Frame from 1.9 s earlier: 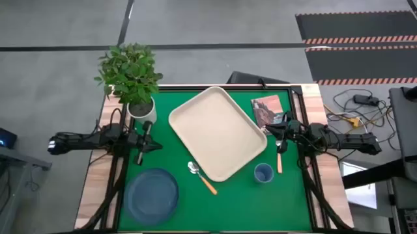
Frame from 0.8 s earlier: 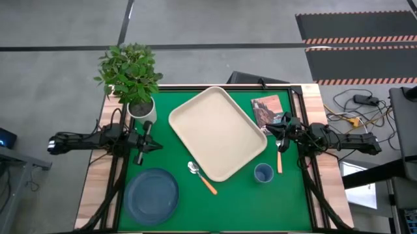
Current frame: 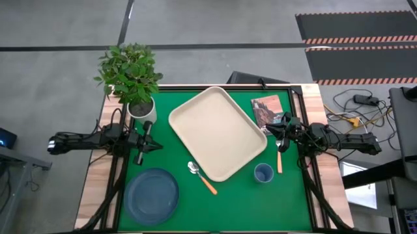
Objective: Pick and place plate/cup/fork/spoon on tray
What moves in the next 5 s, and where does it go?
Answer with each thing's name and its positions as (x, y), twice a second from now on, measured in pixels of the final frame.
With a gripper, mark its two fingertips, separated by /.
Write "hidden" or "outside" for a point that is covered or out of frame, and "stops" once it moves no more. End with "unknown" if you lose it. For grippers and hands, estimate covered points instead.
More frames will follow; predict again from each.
robot's left gripper: (165, 149)/(165, 149) (163, 146)/(163, 146) (150, 134)/(150, 134) (160, 134)/(160, 134) (174, 144)/(174, 144) (197, 165)/(197, 165) (190, 192)/(190, 192) (172, 181)/(172, 181) (154, 173)/(154, 174) (158, 161)/(159, 167) (157, 164)/(157, 171)
robot's right gripper: (265, 126)/(265, 126) (265, 126)/(265, 126) (265, 126)/(265, 126) (265, 126)/(265, 126) (265, 126)/(265, 126) (270, 118)/(270, 117) (277, 111)/(277, 110) (276, 109)/(277, 108) stops

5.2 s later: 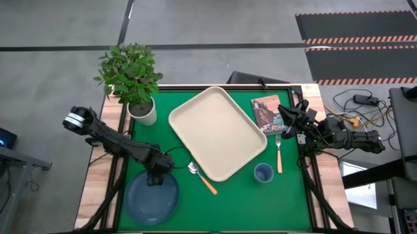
blue plate: (152, 196) (160, 195) (174, 179) (201, 130) (209, 122) (209, 117) (210, 117) (212, 117) (214, 117) (211, 117) (209, 118)
robot's left gripper: (157, 167)/(157, 172) (158, 168)/(158, 168) (167, 154)/(167, 154) (177, 122)/(177, 122) (184, 116)/(184, 116) (186, 119)/(186, 119) (186, 119)/(186, 119) (185, 120)/(188, 121) (200, 118)/(204, 120) (199, 124)/(200, 125) (195, 122)/(195, 122)

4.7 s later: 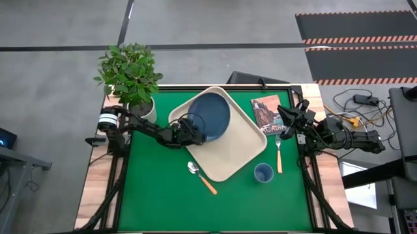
robot's left gripper: (196, 127)/(196, 127) (194, 120)/(194, 120) (198, 121)/(198, 121) (197, 133)/(197, 133) (196, 144)/(196, 144) (195, 142)/(195, 142) (196, 138)/(196, 138) (195, 136)/(195, 136) (193, 134)/(193, 134) stops
robot's right gripper: (275, 108)/(275, 107) (275, 108)/(275, 107) (272, 115)/(272, 115) (257, 147)/(256, 146) (254, 172)/(254, 171) (262, 181)/(263, 181) (258, 186)/(261, 181) (256, 184)/(257, 181) (254, 180)/(255, 180) (240, 158)/(240, 158) (241, 133)/(241, 132)

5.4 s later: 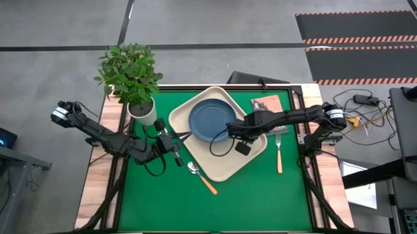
robot's left gripper: (192, 132)/(192, 132) (192, 132)/(192, 132) (192, 132)/(192, 132) (192, 133)/(192, 133) (191, 148)/(191, 148) (192, 168)/(192, 168) (186, 167)/(186, 168) (186, 161)/(188, 166) (187, 160)/(189, 166) (188, 160)/(190, 165) (190, 163)/(193, 168)
robot's right gripper: (246, 135)/(246, 135) (243, 136)/(245, 132) (234, 145)/(237, 141) (235, 173)/(237, 168) (231, 184)/(232, 180) (228, 179)/(228, 178) (241, 169)/(241, 167) (244, 166)/(244, 165) stops

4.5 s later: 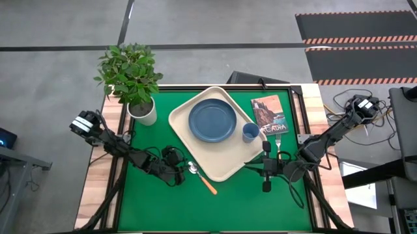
robot's left gripper: (188, 160)/(190, 165) (190, 163)/(193, 168) (191, 167)/(191, 167) (193, 165)/(193, 165) (192, 165)/(192, 165) (192, 175)/(192, 175) (196, 187)/(194, 193) (198, 176)/(197, 185) (197, 176)/(197, 185) (197, 171)/(197, 179) (196, 173)/(196, 173)
robot's right gripper: (244, 166)/(244, 165) (244, 166)/(244, 165) (244, 166)/(244, 165) (244, 167)/(244, 165) (230, 177)/(231, 169) (216, 194)/(217, 186) (218, 197)/(218, 188) (224, 192)/(225, 183) stops

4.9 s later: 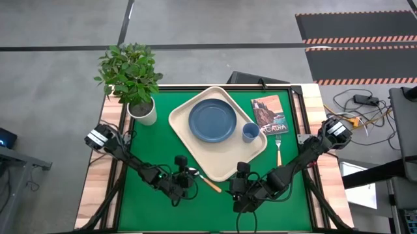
spoon with orange handle: (205, 179) (203, 183) (201, 186) (200, 187) (200, 186) (201, 186) (206, 186) (214, 180) (222, 162) (221, 154) (215, 156)
robot's left gripper: (196, 172)/(196, 174) (192, 183)/(192, 183) (194, 185)/(194, 185) (195, 183)/(195, 183) (195, 182)/(195, 182) (195, 182)/(195, 182) (195, 180)/(195, 184) (193, 175)/(192, 182) (195, 163)/(195, 169) (208, 155)/(210, 161) (213, 153)/(214, 160)
robot's right gripper: (224, 191)/(225, 182) (222, 190)/(224, 181) (211, 193)/(212, 182) (207, 194)/(208, 184) (208, 193)/(208, 187) (208, 190)/(209, 189) (210, 192)/(210, 191) (224, 184)/(224, 183) (228, 162)/(228, 161) (223, 156)/(224, 155) (216, 158)/(217, 157)

